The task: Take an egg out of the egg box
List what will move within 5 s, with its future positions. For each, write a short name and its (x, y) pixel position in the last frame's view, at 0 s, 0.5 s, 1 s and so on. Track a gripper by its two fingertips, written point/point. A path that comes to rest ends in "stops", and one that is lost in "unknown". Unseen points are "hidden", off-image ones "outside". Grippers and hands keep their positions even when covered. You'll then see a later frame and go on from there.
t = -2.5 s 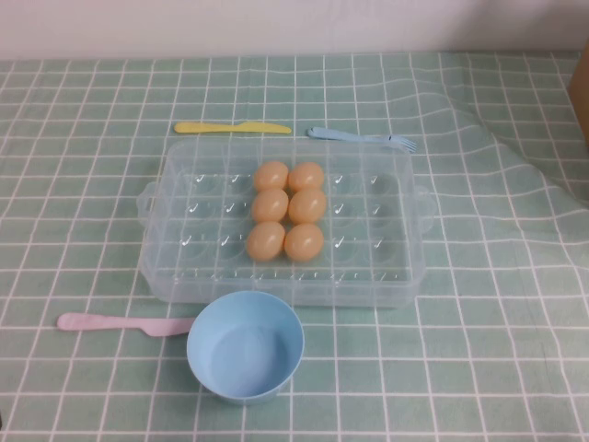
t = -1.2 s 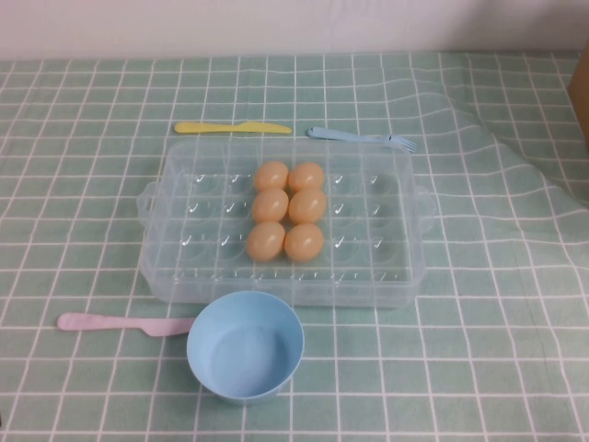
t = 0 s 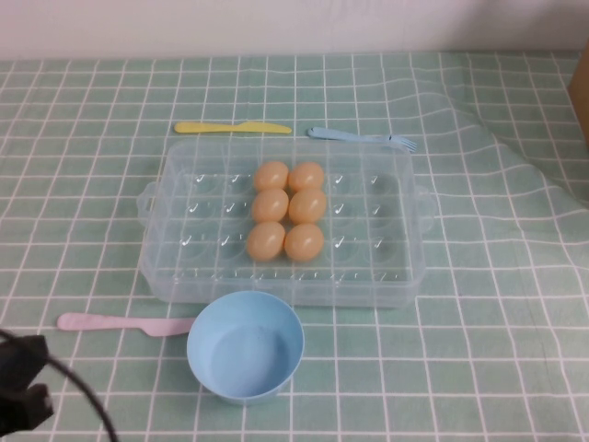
brown egg: (265, 240) (265, 240) (265, 240) (265, 240) (265, 240) (265, 240) hidden hidden hidden (215, 230) (232, 286)
robot's left gripper: (35, 352)/(35, 352) (107, 290)/(107, 290) (233, 232)/(233, 232) (254, 229)/(255, 230) (247, 210)/(270, 239) (251, 217)/(273, 244) (253, 223)/(275, 250) (257, 231)/(276, 254) (248, 221)/(267, 242) (203, 206)/(229, 227) (225, 322)/(247, 349)

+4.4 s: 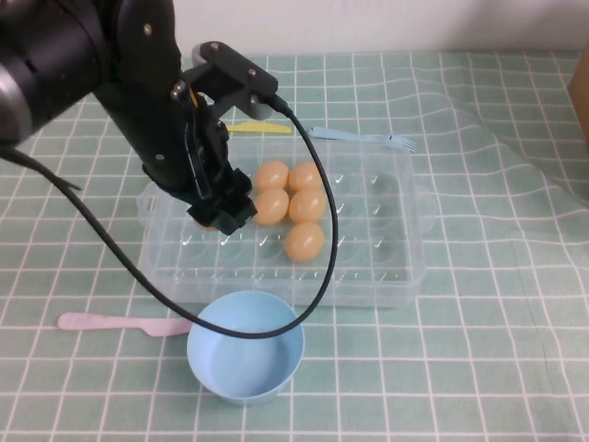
brown egg: (210, 212) (232, 286) hidden (234, 339) (235, 341) (245, 350) (247, 360) (246, 370) (246, 377) stops
robot's left gripper: (205, 202)/(230, 224) (226, 308)/(249, 335) (233, 320)/(255, 346) (220, 330)/(244, 352) (220, 327)/(248, 350) (250, 313)/(279, 343) (254, 233)/(255, 234) (200, 288)/(201, 289) (200, 264)/(200, 264) (63, 291)/(63, 291) outside

